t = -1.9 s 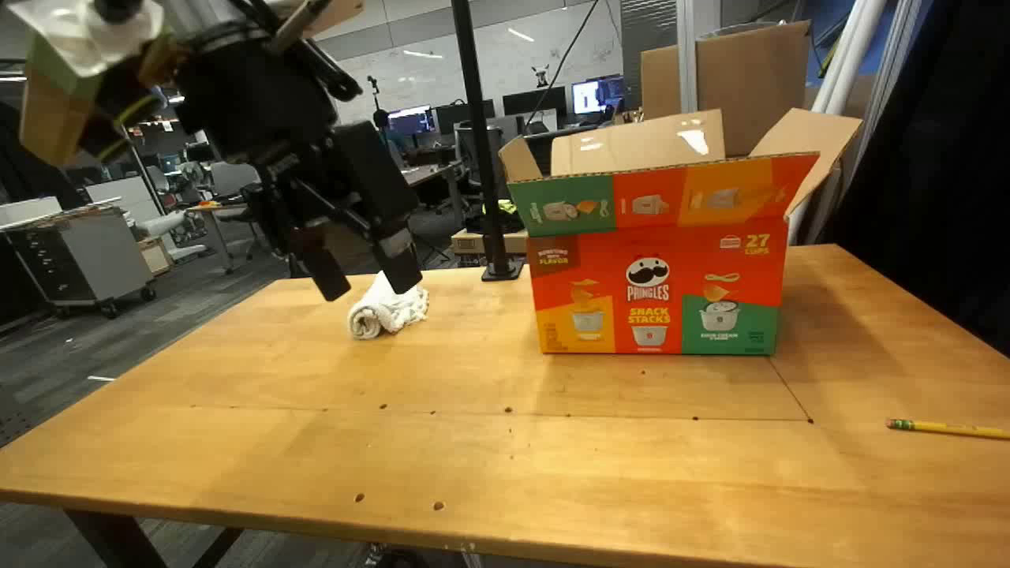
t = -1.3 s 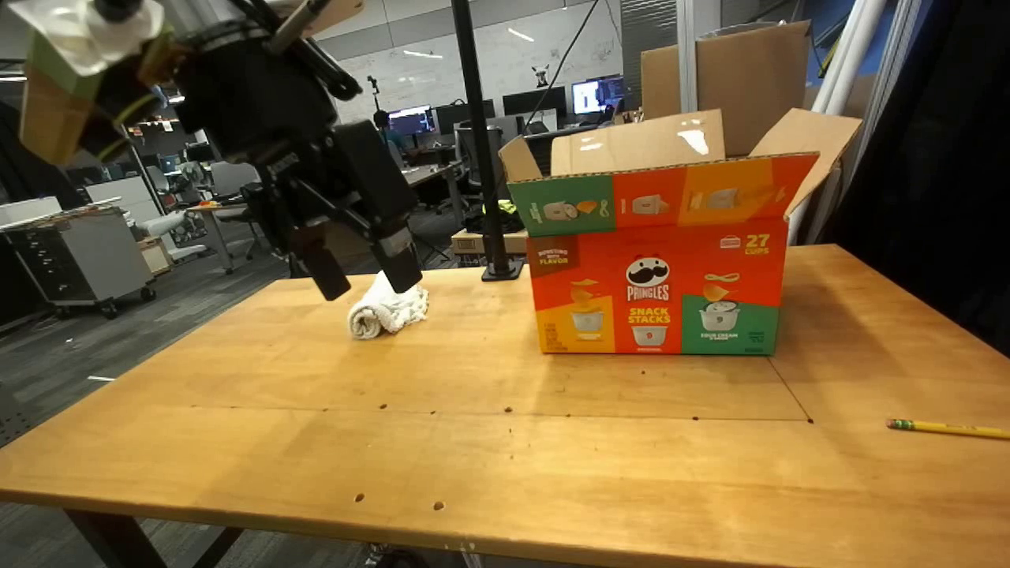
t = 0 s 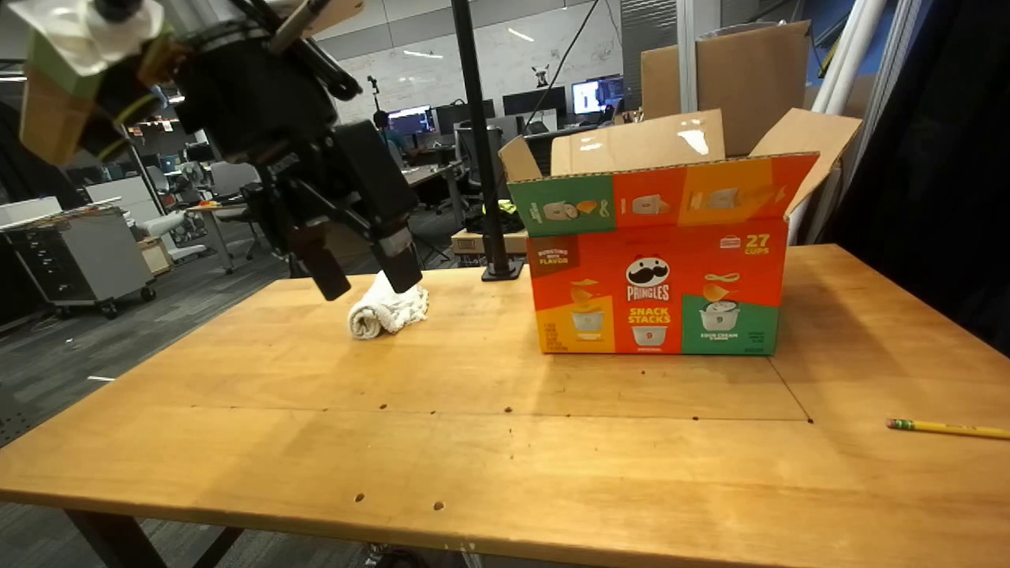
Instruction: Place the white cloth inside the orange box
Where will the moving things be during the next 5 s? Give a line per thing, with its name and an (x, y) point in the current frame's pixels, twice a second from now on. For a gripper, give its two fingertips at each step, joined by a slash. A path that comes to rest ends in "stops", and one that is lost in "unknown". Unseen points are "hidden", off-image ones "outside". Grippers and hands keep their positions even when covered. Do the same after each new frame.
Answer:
gripper: (408, 283)/(343, 294) (408, 262)/(341, 283) (396, 238)/(330, 266) (409, 224)/(350, 244) (398, 213)/(345, 225) (370, 210)/(319, 221) (355, 225)/(304, 239) (365, 241)/(317, 257) (376, 266)/(328, 281) (380, 281)/(332, 297) (383, 300)/(334, 317)

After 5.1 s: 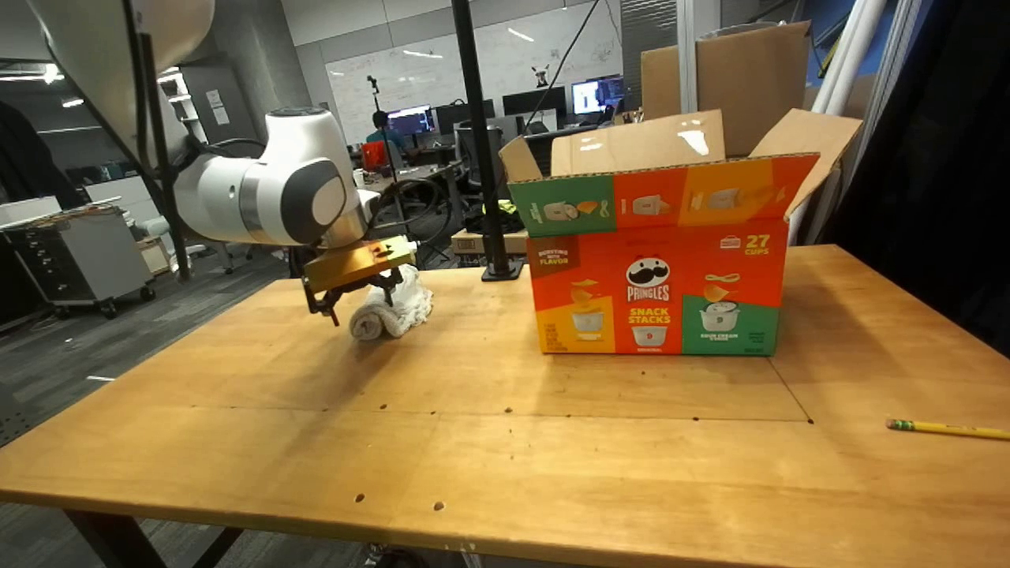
rolled white cloth: (393, 305) (397, 305) (396, 296) (401, 234) (420, 147) (439, 63) (492, 25) (563, 7) (613, 39) (627, 89) (631, 106)
gripper: (387, 305)/(338, 324) (389, 321)/(361, 332) (379, 314)/(368, 318) (383, 254)/(372, 260) (407, 162)/(397, 169) (419, 81)/(408, 90) outside outside (600, 56)/(585, 67) (610, 123)/(594, 133) (610, 123)/(594, 132)

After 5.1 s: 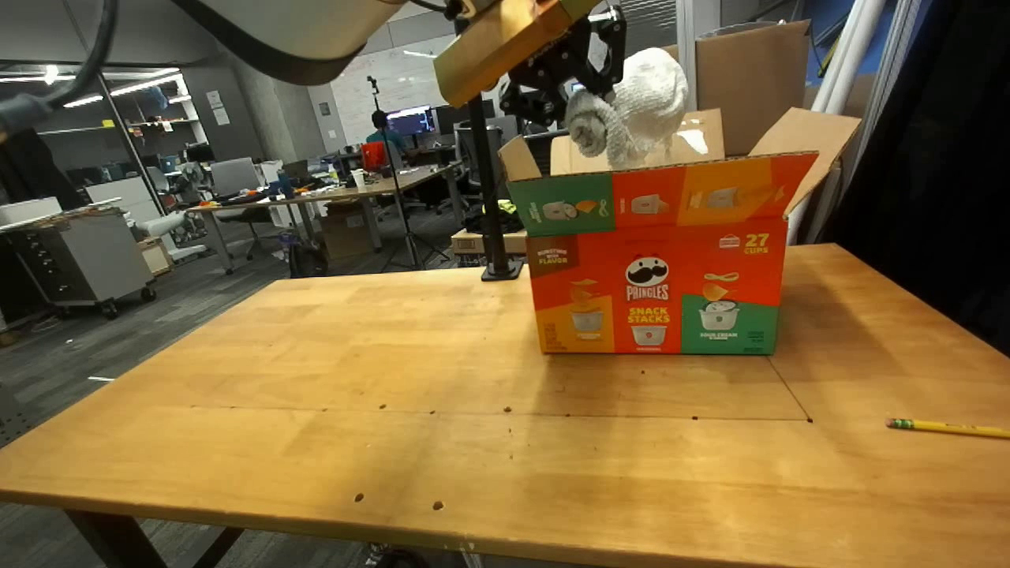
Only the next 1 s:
rolled white cloth: (631, 106) (628, 180) hidden
gripper: (610, 123)/(594, 132) (615, 133)/(574, 157) (594, 132)/(525, 174)

